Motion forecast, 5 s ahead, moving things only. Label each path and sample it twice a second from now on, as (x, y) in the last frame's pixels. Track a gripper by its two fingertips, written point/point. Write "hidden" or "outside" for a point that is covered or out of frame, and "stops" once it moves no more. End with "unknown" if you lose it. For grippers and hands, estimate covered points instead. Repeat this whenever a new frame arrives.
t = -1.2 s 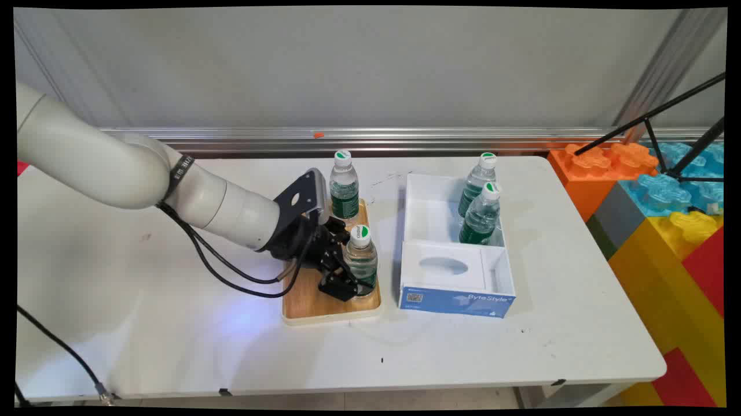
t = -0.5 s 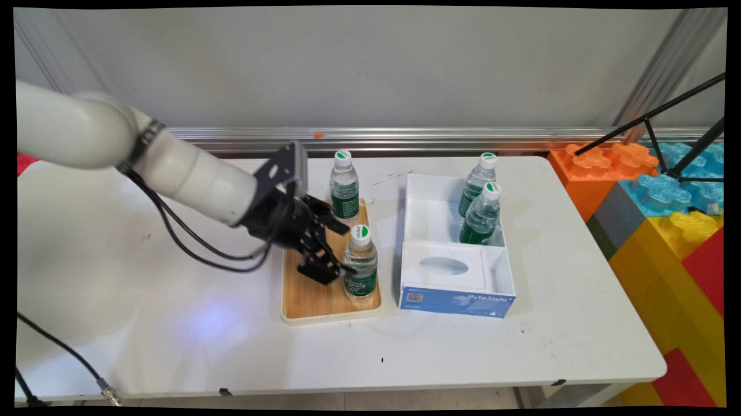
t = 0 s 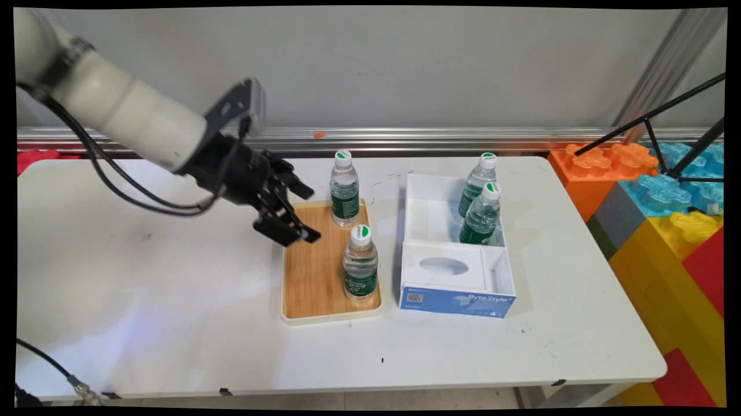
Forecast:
green-label water bottle: (480, 221) (480, 221) (480, 221) (480, 221) (480, 221) (480, 221) (480, 221) (480, 221) (480, 220) (481, 212) (484, 189)
black two-finger gripper: (318, 237)/(311, 193) (331, 211)/(318, 169) (368, 208)/(353, 171) (419, 216)/(404, 187) (463, 229)/(454, 200) (476, 231)/(466, 202) (490, 233)/(479, 203) (501, 234)/(489, 205) (499, 228)/(490, 207) (502, 219)/(492, 199) (509, 195)/(497, 175)

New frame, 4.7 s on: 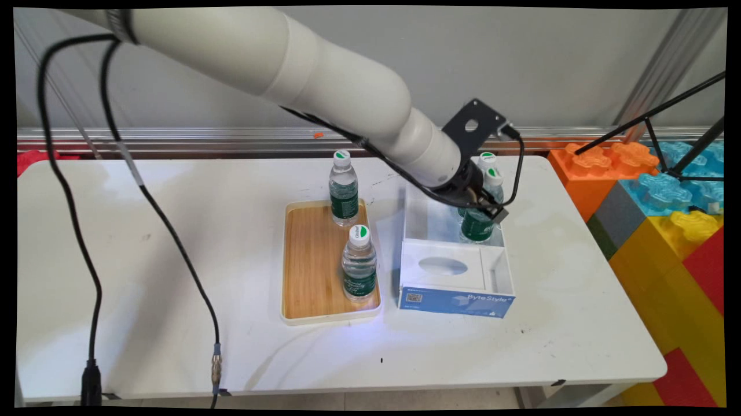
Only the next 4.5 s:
green-label water bottle: (482, 209) (483, 179) (455, 139) (393, 147) (331, 155) (289, 169) (291, 185) (298, 190) (299, 198) (300, 206)
black two-finger gripper: (504, 216)/(493, 196) (510, 183)/(497, 163) (477, 140)/(467, 119) (410, 149)/(403, 126) (343, 158)/(339, 133) (298, 173)/(295, 146) (299, 188)/(296, 162) (302, 194)/(299, 166) (302, 202)/(299, 172) (302, 210)/(300, 177)

